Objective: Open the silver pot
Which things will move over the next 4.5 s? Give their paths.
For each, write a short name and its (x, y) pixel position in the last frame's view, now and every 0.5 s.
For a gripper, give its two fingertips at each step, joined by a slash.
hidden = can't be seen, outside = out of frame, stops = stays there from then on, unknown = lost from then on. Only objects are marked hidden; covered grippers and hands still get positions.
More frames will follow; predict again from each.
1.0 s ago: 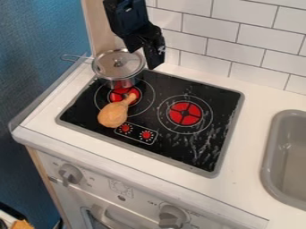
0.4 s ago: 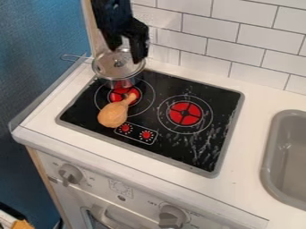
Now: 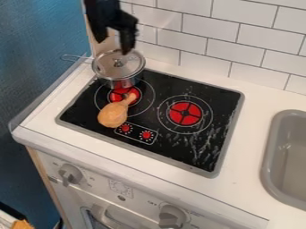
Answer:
silver pot lid: (119, 64) (119, 64) (119, 64) (119, 64) (120, 64) (122, 63) (133, 55) (163, 84) (189, 131) (187, 137)
black robot gripper: (100, 42)/(125, 54) (93, 51)/(119, 61) (100, 62)/(124, 71) (110, 66)/(122, 70) (113, 66)/(122, 69) (115, 66)/(123, 69) (128, 58)/(135, 61) (157, 89)/(164, 92) (181, 133)/(188, 135) (180, 141)/(187, 142)

